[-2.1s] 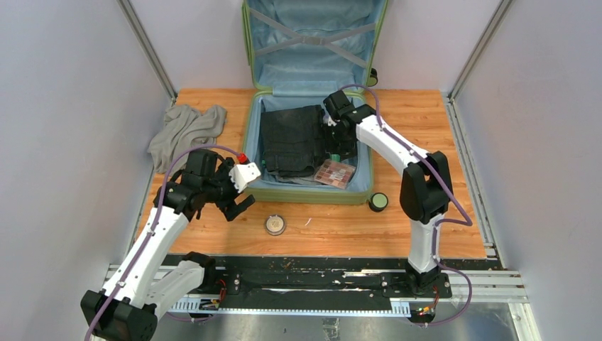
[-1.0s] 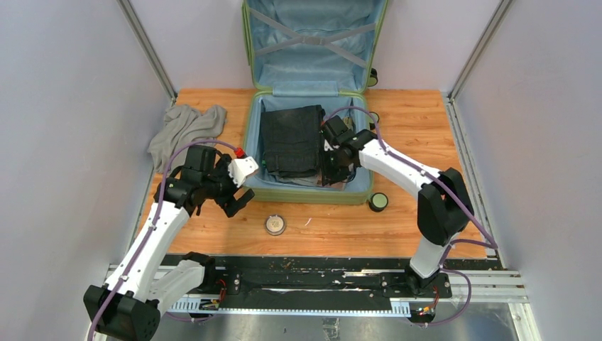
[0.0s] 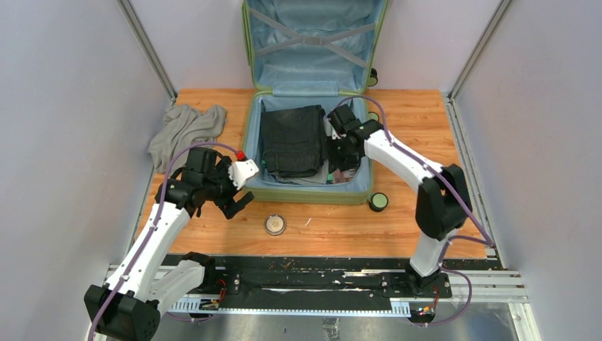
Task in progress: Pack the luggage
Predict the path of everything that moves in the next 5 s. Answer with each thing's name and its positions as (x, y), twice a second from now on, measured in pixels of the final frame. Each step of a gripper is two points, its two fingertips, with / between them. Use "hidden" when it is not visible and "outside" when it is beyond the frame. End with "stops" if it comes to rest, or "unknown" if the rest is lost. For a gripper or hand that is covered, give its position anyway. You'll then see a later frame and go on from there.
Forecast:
robot's left gripper: (230, 183)/(244, 206) (219, 177)/(239, 192) (206, 174)/(230, 184) (205, 176)/(229, 186) stops
robot's right gripper: (329, 172)/(340, 171) (285, 227)/(308, 208) (268, 241)/(287, 221) (273, 230)/(278, 225) (271, 201)/(292, 185) (253, 233)/(270, 212) (246, 222)/(264, 203) (248, 220)/(260, 206) (254, 227)/(266, 214) (281, 172)/(298, 162) (333, 157)/(350, 154)

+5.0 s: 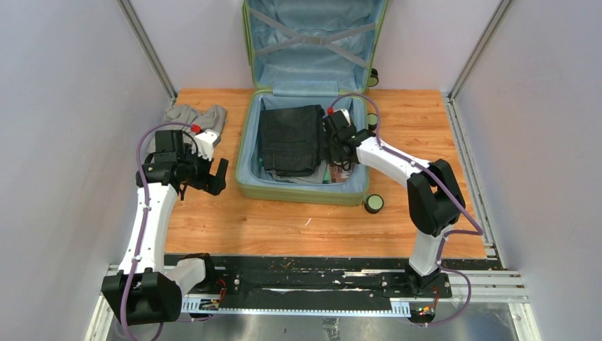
green hard-shell suitcase: (308, 106) (308, 106) (308, 106) (308, 106) (307, 111) (305, 121) (303, 130) (302, 133) (301, 134) (304, 132) (308, 129)
robot's left gripper: (201, 174)/(225, 185) (206, 177)/(229, 186) (212, 182)/(233, 190) (216, 182)/(237, 187) (217, 175)/(239, 177) (217, 172)/(239, 174) (205, 162)/(230, 166) (198, 161)/(225, 166) (203, 171)/(228, 180) (213, 174)/(236, 186) (218, 161)/(241, 173)
robot's right gripper: (333, 157)/(350, 154) (337, 122)/(364, 122) (365, 43)/(388, 47) (369, 32)/(375, 32) (373, 42)/(373, 42) (378, 81)/(378, 81) (368, 158)/(376, 160) (388, 186)/(403, 196) (385, 116)/(399, 130) (374, 104)/(382, 122) (364, 99)/(368, 107)

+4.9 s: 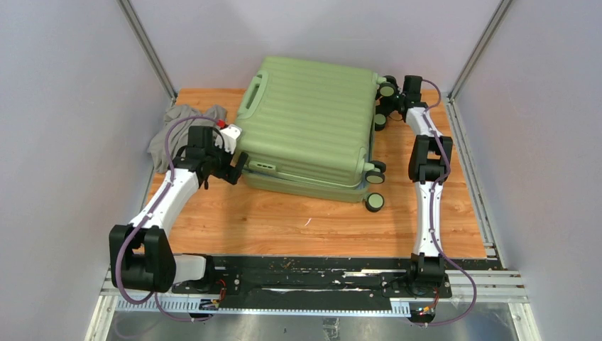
robot's left gripper: (218, 163)/(241, 175) (212, 144)/(236, 152) (215, 136)/(239, 141) (211, 143)/(236, 146) (224, 160)/(248, 159) (229, 155)/(252, 153) (220, 131)/(243, 132) (215, 112)/(239, 119) (202, 117)/(229, 129) (216, 157)/(237, 169) (214, 162)/(235, 175)
robot's right gripper: (365, 97)/(369, 108) (380, 122)/(383, 127) (361, 175)/(363, 180) (414, 126)/(417, 132) (385, 112)/(388, 118) (370, 125)/(372, 128) (354, 164)/(356, 166) (345, 186)/(349, 187) (357, 185)/(363, 186) (360, 175)/(367, 178) (353, 173)/(359, 176)

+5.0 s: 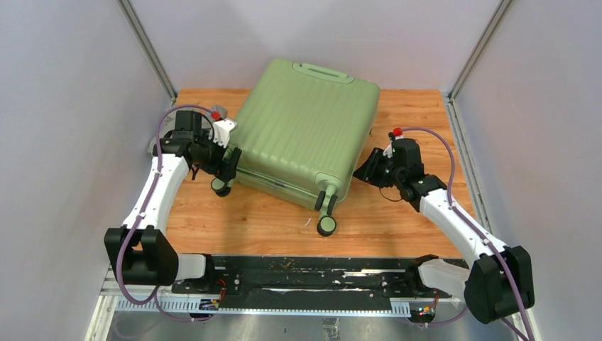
robot's left gripper: (214, 162)/(235, 175) (213, 158)/(224, 163) (209, 151)/(221, 156) (209, 153)/(220, 157) (205, 148)/(216, 153) stops
robot's right gripper: (353, 173)/(359, 176) (350, 173)/(361, 176) (352, 187)/(371, 187) (338, 189)/(351, 187) (332, 191)/(344, 185) (329, 190)/(339, 182) (332, 190)/(333, 190) (334, 190)/(334, 190) (329, 203)/(329, 203) (316, 211)/(316, 211) (323, 222)/(334, 215)

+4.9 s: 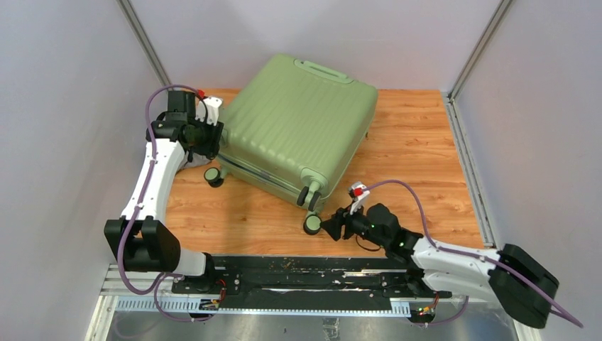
robot's left gripper: (206, 147)/(218, 150) (207, 148)/(219, 152) (207, 148)/(219, 152) (211, 153)/(223, 157) (215, 160)/(226, 163) stops
robot's right gripper: (320, 223)/(330, 216) (320, 233)/(334, 226) (304, 228)/(322, 218) (321, 211)/(337, 207) (330, 205)/(344, 201) (337, 203)/(350, 200) (336, 201)/(342, 197) (335, 198)/(341, 194) (334, 196)/(339, 193) (338, 196)/(338, 196) (334, 197)/(334, 197)

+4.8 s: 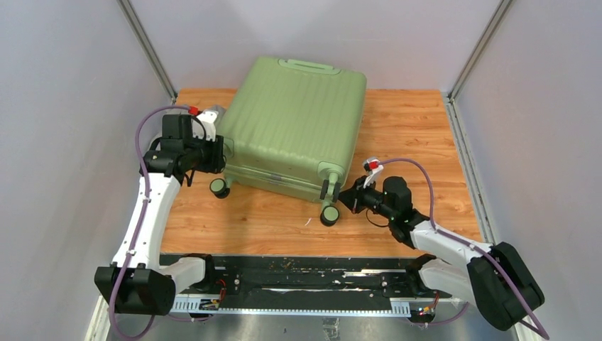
robot's right gripper: (336, 195)/(336, 195) (327, 203)/(327, 203) (322, 221)/(334, 214) (327, 222)/(346, 217) (336, 204)/(351, 204) (342, 205)/(360, 200) (342, 205)/(357, 201) (339, 199)/(346, 196) (339, 199)/(339, 199) (333, 201)/(333, 201) (324, 201)/(324, 201)

